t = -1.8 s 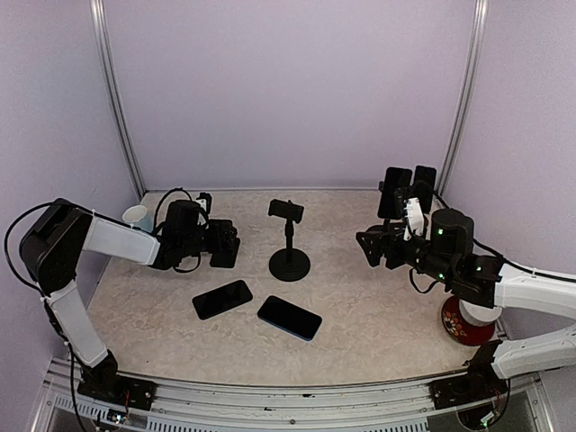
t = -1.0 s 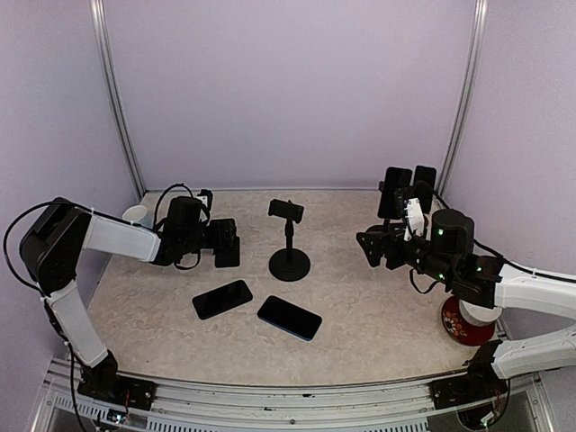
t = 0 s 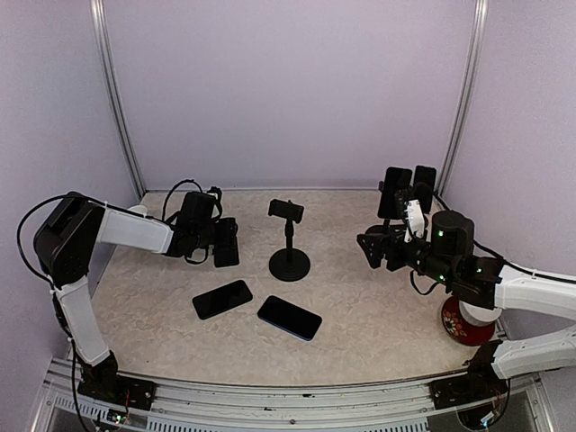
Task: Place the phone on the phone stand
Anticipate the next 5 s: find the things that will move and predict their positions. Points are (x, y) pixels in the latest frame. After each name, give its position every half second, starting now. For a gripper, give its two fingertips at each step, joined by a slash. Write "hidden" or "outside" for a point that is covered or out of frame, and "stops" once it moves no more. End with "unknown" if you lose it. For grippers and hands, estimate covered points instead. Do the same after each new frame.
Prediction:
black folding phone stand: (225, 243) (222, 242) (204, 215) (199, 205) (194, 195) (191, 199) (191, 206) (191, 209) stops
left gripper: (233, 233)/(237, 227) (231, 231)/(235, 226) (211, 202)/(215, 197) (205, 193)/(209, 187) (200, 183)/(204, 179) (198, 188)/(201, 183) (197, 195)/(201, 190) (201, 183)/(205, 176) (207, 165)/(212, 156) (225, 202)/(230, 193) (243, 241)/(248, 234)
right gripper: (357, 237)/(373, 267) (360, 238)/(376, 269) (360, 239)/(376, 271) (379, 229)/(392, 263) (398, 219)/(409, 255) (397, 219)/(406, 255) (396, 218)/(405, 255) (397, 218)/(406, 255) (396, 219)/(405, 256) (395, 222)/(404, 259) (394, 225)/(402, 261)

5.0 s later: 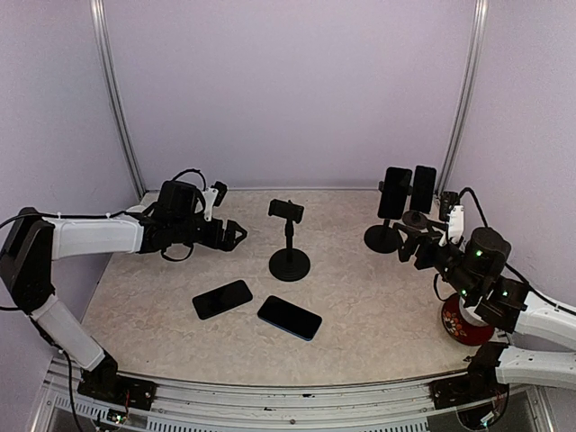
left gripper: (241, 239)/(247, 232) (241, 269)/(247, 260) (235, 279)/(242, 270) (233, 276)/(241, 268) (231, 278)/(240, 270) (231, 279)/(239, 270) (232, 279)/(240, 270) (232, 280)/(240, 271) (232, 281)/(240, 272) (234, 282)/(242, 273) (236, 284)/(244, 275)
right gripper: (394, 225)/(402, 261) (380, 234)/(393, 269) (336, 271)/(355, 269) (307, 306)/(324, 279) (302, 329)/(312, 304) (293, 335)/(305, 308) (286, 336)/(299, 307) (283, 331)/(296, 303) (279, 326)/(293, 299) (284, 324)/(297, 300) (291, 329)/(303, 303)

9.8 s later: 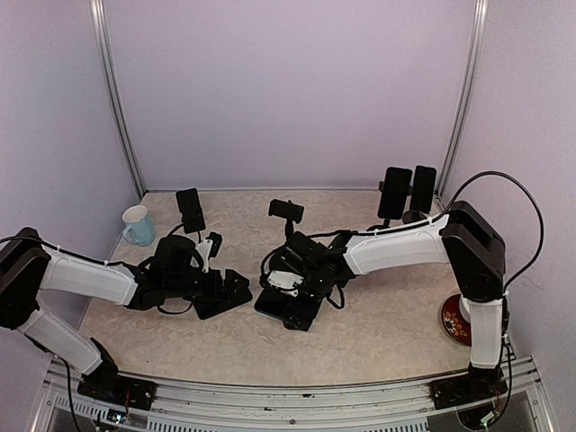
blue-edged smartphone: (284, 307) (285, 308) (288, 310) (294, 303) (292, 295) (287, 289) (283, 290) (280, 294) (279, 297) (279, 298) (277, 301)
left gripper: (243, 289)/(249, 281) (243, 291)/(249, 283) (242, 291)/(249, 283) (245, 291)/(251, 283) (254, 287)/(259, 281) (261, 290)/(265, 282) (263, 288)/(265, 281) (264, 287)/(263, 281) (265, 288)/(265, 283) stops
right gripper: (284, 326)/(300, 300) (285, 328)/(300, 301) (291, 328)/(305, 303) (298, 319)/(310, 297) (297, 311)/(309, 291) (293, 311)/(306, 288) (287, 313)/(302, 289) (283, 315)/(299, 291) (280, 319)/(299, 295) (282, 324)/(301, 298) (288, 326)/(303, 302)

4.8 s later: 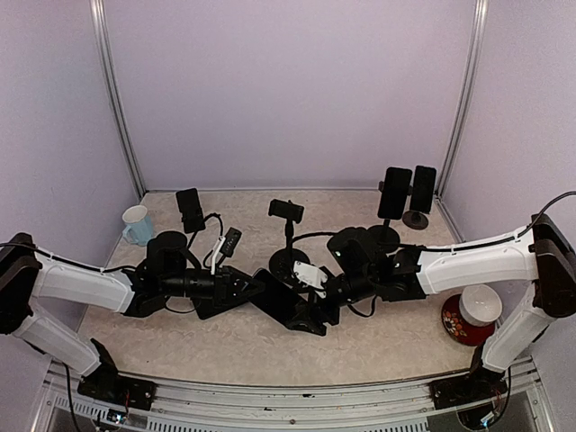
blue-edged smartphone: (278, 299) (277, 304) (277, 309) (281, 305) (287, 291) (291, 283) (292, 281) stops
left gripper: (265, 289)/(265, 283) (264, 293)/(264, 288) (264, 296)/(261, 281) (265, 293)/(257, 274) (265, 287)/(254, 269) stops
right gripper: (286, 326)/(303, 301) (291, 326)/(302, 304) (295, 325)/(301, 309) (299, 318)/(303, 306) (304, 303)/(308, 293) (306, 296)/(310, 287) stops

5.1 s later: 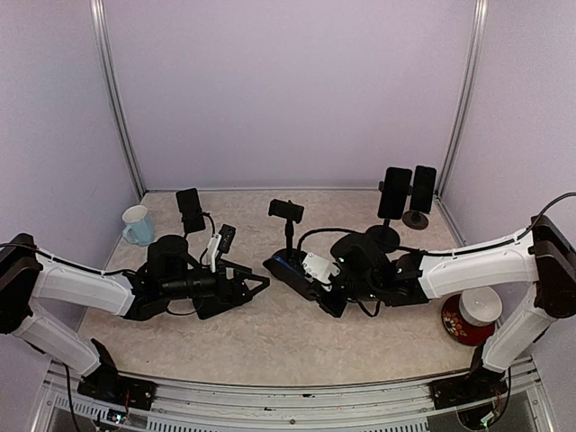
blue-edged smartphone: (293, 278) (285, 273) (282, 273) (281, 273) (280, 273) (280, 275) (277, 277) (264, 272) (233, 256) (210, 238) (192, 219)
left gripper: (270, 282)/(252, 271) (271, 271)/(258, 262) (274, 270)/(264, 261) (274, 269)/(266, 261) (273, 269)/(269, 262) (273, 270)/(273, 263) (271, 271)/(271, 264) (256, 263)/(258, 257) (228, 248)/(231, 240) (207, 230)/(210, 222) (189, 212)/(191, 203)
right gripper: (307, 293)/(311, 283) (300, 290)/(305, 281) (297, 290)/(302, 281) (295, 290)/(300, 281) (294, 290)/(299, 281) (289, 295)/(300, 279) (282, 301)/(303, 273) (283, 298)/(308, 268) (286, 295)/(312, 265) stops

